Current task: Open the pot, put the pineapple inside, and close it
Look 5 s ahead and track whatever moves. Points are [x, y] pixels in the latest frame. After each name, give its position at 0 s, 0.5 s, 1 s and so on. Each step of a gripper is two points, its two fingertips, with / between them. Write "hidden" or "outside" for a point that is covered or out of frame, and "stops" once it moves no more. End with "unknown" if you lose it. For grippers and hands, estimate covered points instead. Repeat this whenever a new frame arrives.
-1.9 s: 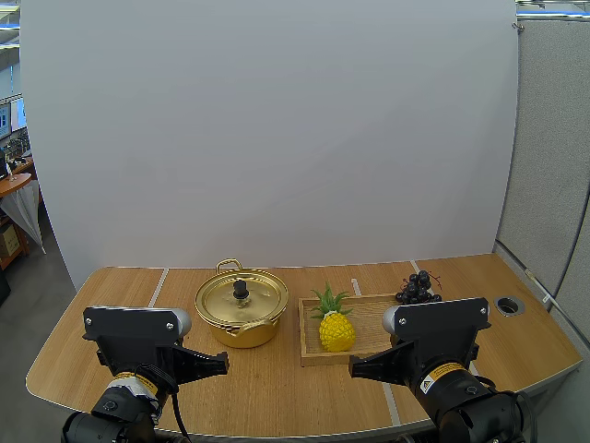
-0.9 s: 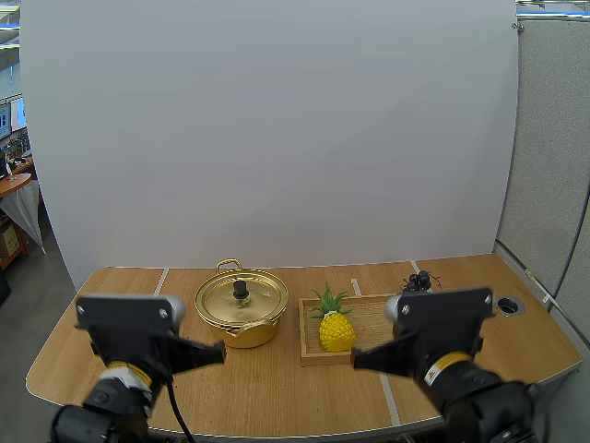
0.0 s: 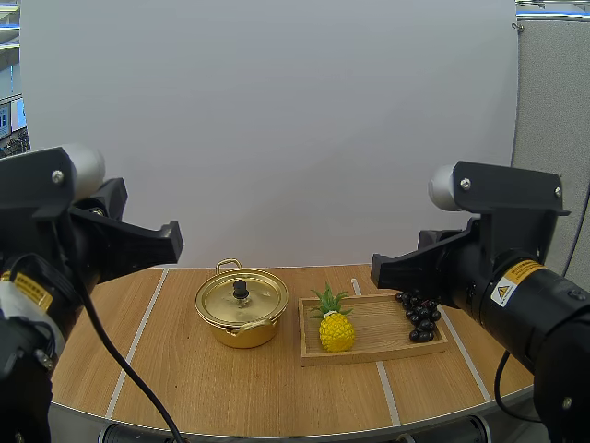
gold pot lid with black knob: [242, 296] [242, 296] [242, 296] [242, 296] [242, 296] [242, 297] [241, 298] [228, 227] [206, 110] [180, 10] [159, 0]
robot's left gripper: [129, 198]/[129, 198] [169, 240]/[172, 240] [155, 250]/[203, 255] [183, 250]/[220, 271] [222, 253]/[251, 272] [229, 273]/[256, 290] [240, 284]/[250, 290] [239, 251]/[249, 257] [210, 88]/[224, 96] outside outside
robot's right gripper: [420, 252]/[420, 252] [392, 292]/[394, 292] [365, 293]/[415, 293] [365, 292]/[415, 292] [365, 292]/[415, 292] [365, 291]/[415, 291] [365, 290]/[415, 289] [365, 289]/[415, 289] [363, 283]/[413, 283] [349, 275]/[398, 278] [333, 275]/[379, 278]

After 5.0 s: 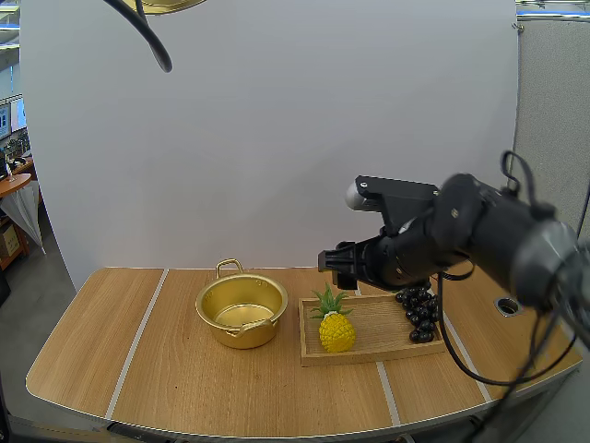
yellow toy pineapple: [335, 323] [335, 323] [335, 323] [335, 323] [335, 323] [335, 323] [335, 324] [335, 319] [317, 288] [274, 259] [245, 278]
robot's right gripper: [333, 275]/[379, 278] [310, 297]/[353, 295] [310, 291]/[353, 296] [316, 309]/[359, 312] [318, 318]/[361, 316] [315, 321]/[356, 320] [316, 337]/[356, 335] [319, 341]/[354, 339] [311, 297]/[347, 296] [242, 266]/[277, 260] [232, 304]/[265, 295]

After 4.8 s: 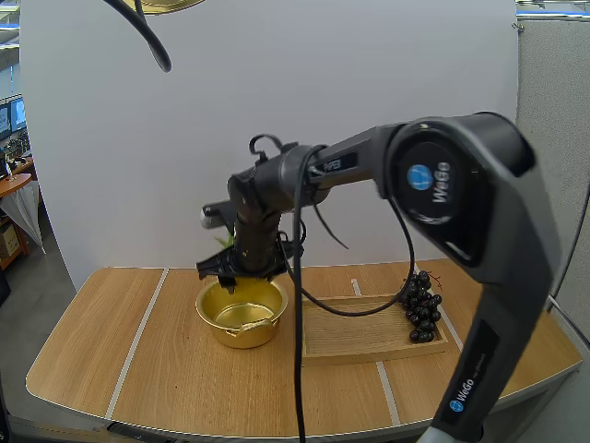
gold pot lid with black knob: [159, 0] [159, 0] [159, 0] [159, 0] [159, 0] [159, 0] [159, 0] [159, 0] [164, 0] [183, 29] [205, 143]
yellow toy pineapple: [245, 269] [246, 291] [246, 304] [247, 308] stops
robot's left gripper: outside outside outside outside outside outside outside outside outside outside [207, 131]/[219, 139]
robot's right gripper: [231, 291]/[265, 283] [233, 312]/[265, 303] [232, 316]/[268, 305] [233, 299]/[272, 290] [253, 231]/[302, 225] [314, 211]/[371, 205] [370, 239]/[372, 239] [374, 239]/[374, 239] [361, 215]/[361, 215] stops

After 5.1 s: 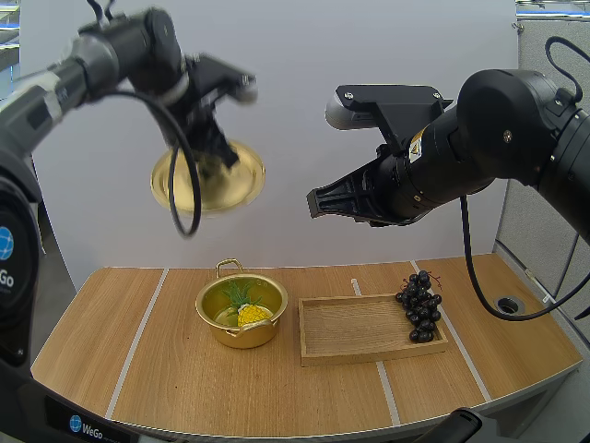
gold pot lid with black knob: [208, 178] [230, 246] [243, 290] [244, 294] stops
robot's left gripper: [210, 158]/[221, 167] [234, 249]/[243, 257] [245, 275]/[253, 282] [245, 278]/[253, 285] [243, 281]/[251, 288] [238, 279]/[257, 295] [228, 213]/[253, 235] [187, 66]/[226, 101] [166, 48]/[180, 57] [196, 98]/[196, 98] [200, 127]/[200, 127]
robot's right gripper: [357, 213]/[357, 213] [357, 213]/[357, 213] [357, 213]/[357, 213] [357, 213]/[357, 213] [357, 213]/[357, 213] [357, 213]/[357, 213] [357, 213]/[357, 213] [357, 213]/[357, 213] [357, 213]/[357, 213] [361, 202]/[361, 202] [415, 156]/[415, 156]

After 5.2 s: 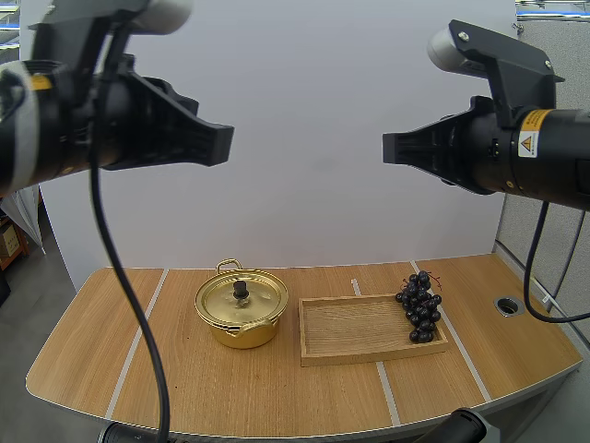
robot's left gripper: [189, 114]/[189, 114] [132, 62]/[132, 62] [86, 63]/[87, 63] [85, 64]/[85, 64] [105, 149]/[105, 149] [139, 203]/[139, 203] [163, 272]/[163, 272] [174, 311]/[175, 311] [175, 328]/[175, 328] stops
robot's right gripper: [427, 149]/[427, 149] [441, 168]/[441, 168] [500, 142]/[500, 142] [488, 136]/[488, 136] [478, 140]/[478, 140] [436, 216]/[436, 216] [411, 288]/[411, 288] [404, 317]/[404, 317] [401, 339]/[401, 339] stops

